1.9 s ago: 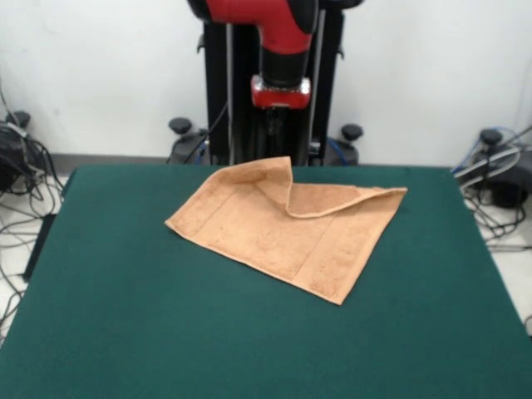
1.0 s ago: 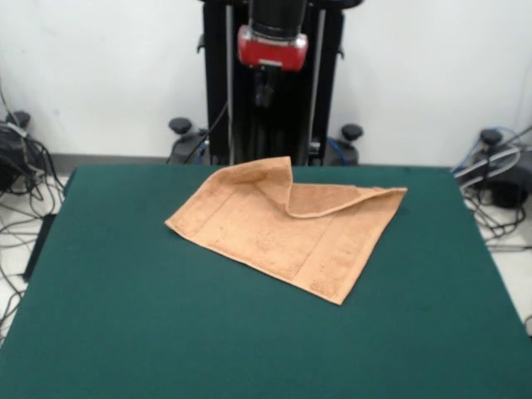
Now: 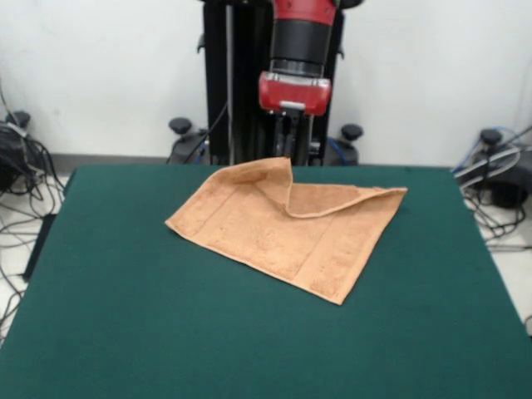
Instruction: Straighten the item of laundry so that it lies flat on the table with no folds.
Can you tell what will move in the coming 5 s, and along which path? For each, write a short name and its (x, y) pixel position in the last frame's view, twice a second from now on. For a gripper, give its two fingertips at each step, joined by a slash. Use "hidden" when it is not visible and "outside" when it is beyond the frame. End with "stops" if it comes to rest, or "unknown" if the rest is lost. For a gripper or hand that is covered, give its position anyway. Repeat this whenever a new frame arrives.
gripper: (285, 158)/(285, 158) (278, 175)/(278, 175) (269, 184)/(269, 184) (267, 192)/(267, 192) (268, 187)/(268, 187) (269, 159)/(269, 159) (264, 159)/(264, 159) (271, 208)/(271, 208) (274, 212)/(274, 212) (280, 207)/(256, 203) (282, 209)/(258, 205)

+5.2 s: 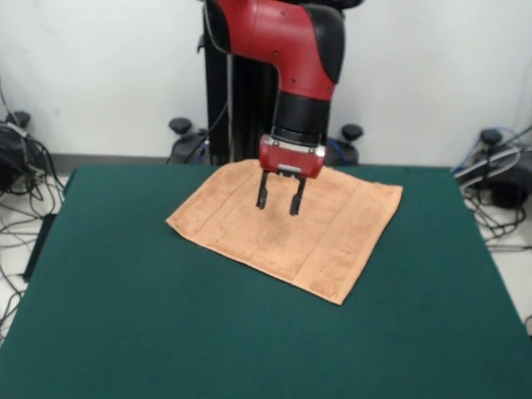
orange towel: (287, 221) (287, 221) (287, 221) (287, 221) (288, 222) (296, 227) stops
gripper: (292, 213)/(268, 209) (305, 213)/(282, 209) (304, 227)/(282, 224) (305, 230)/(283, 227) (306, 230)/(283, 228) (319, 240)/(296, 237) (344, 263)/(320, 260) (329, 251)/(305, 248) (284, 155)/(262, 151) (298, 207)/(275, 206) (315, 231)/(293, 232)

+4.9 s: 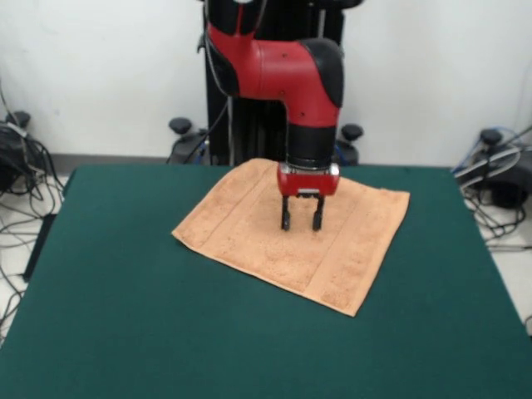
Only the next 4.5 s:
orange towel: (297, 228) (297, 228) (297, 230) (297, 231) (297, 232) (296, 236) (296, 237) (296, 239) (296, 241) (296, 244)
gripper: (315, 229)/(293, 229) (315, 232)/(293, 232) (315, 233)/(292, 234) (314, 236)/(291, 236) (314, 237)/(291, 237) (314, 240)/(291, 240) (313, 244)/(290, 244) (313, 245)/(291, 246) (314, 247)/(291, 247) (314, 252)/(291, 252)

